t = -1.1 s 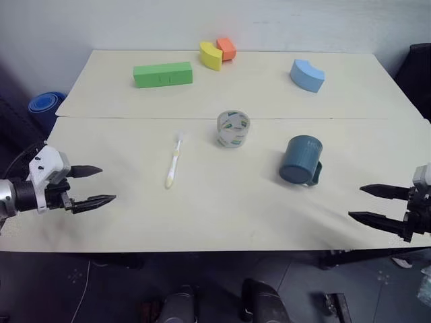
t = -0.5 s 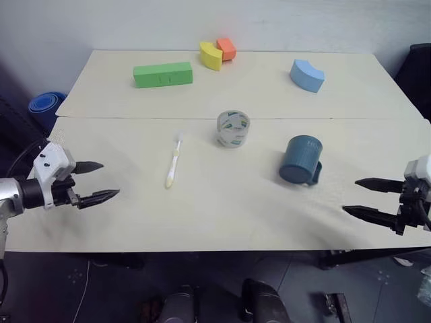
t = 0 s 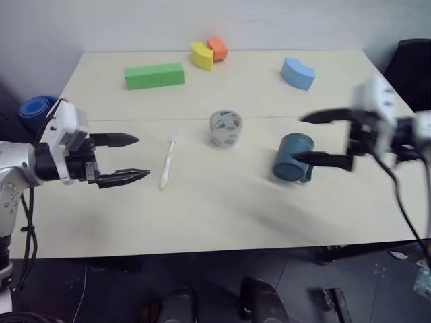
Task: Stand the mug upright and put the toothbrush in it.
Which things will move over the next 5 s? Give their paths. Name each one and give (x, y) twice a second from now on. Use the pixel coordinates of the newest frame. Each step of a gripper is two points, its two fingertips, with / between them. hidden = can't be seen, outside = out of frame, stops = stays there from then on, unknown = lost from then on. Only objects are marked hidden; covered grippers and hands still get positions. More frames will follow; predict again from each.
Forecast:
clear tape roll: (226, 129) (216, 127) (214, 127) (219, 127) (258, 124) (390, 136) (393, 160) (397, 180) (403, 184) hidden hidden
blue mug: (294, 157) (284, 156) (280, 155) (281, 155) (285, 155) (294, 156) (294, 156) (296, 156) (299, 157) (298, 157) (263, 155)
white and yellow toothbrush: (168, 161) (158, 164) (154, 165) (154, 165) (158, 164) (167, 161) (167, 161) (168, 161) (171, 160) (167, 161) (165, 161)
left gripper: (140, 140)/(151, 172) (131, 142)/(143, 174) (117, 144)/(134, 175) (123, 135)/(140, 168) (150, 129)/(164, 162) (212, 132)/(218, 170) (217, 135)/(221, 173) (219, 137)/(223, 174) (216, 133)/(220, 171) (217, 130)/(222, 170) (196, 122)/(206, 158)
right gripper: (298, 120)/(290, 156) (218, 128)/(213, 154) (217, 130)/(212, 150) (220, 133)/(216, 145) (259, 127)/(252, 138) (389, 122)/(374, 139) (392, 115)/(371, 128) (380, 120)/(359, 127) (322, 161)/(320, 159) (311, 170)/(310, 167) (278, 158)/(276, 155)

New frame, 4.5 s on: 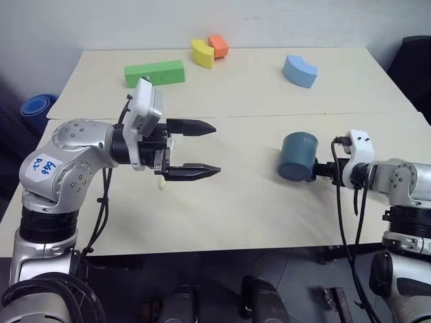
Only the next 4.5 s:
clear tape roll: hidden hidden (390, 178) (387, 176) (388, 177) (391, 179) (396, 180) (404, 186) stops
blue mug: (298, 157) (263, 155) (227, 153) (216, 153) (221, 158) (223, 164) (227, 166) (233, 166) stops
white and yellow toothbrush: (167, 161) (165, 161) (164, 161) (162, 162) (162, 162) (164, 162) (168, 161) (173, 159) (176, 151) (181, 113)
left gripper: (217, 130)/(222, 170) (196, 122)/(206, 158) (175, 114)/(190, 146) (159, 114)/(176, 144) (165, 118)/(180, 148) (173, 122)/(187, 151) (149, 135)/(167, 149) (178, 156)/(181, 153) (180, 143)/(184, 141) (186, 106)/(188, 105)
right gripper: (311, 170)/(310, 167) (278, 158)/(276, 155) (245, 147)/(243, 143) (237, 139)/(233, 140) (249, 144)/(238, 155) (261, 153)/(241, 173) (293, 148)/(281, 179) (286, 145)/(280, 184) (291, 149)/(280, 185) (307, 148)/(290, 179)

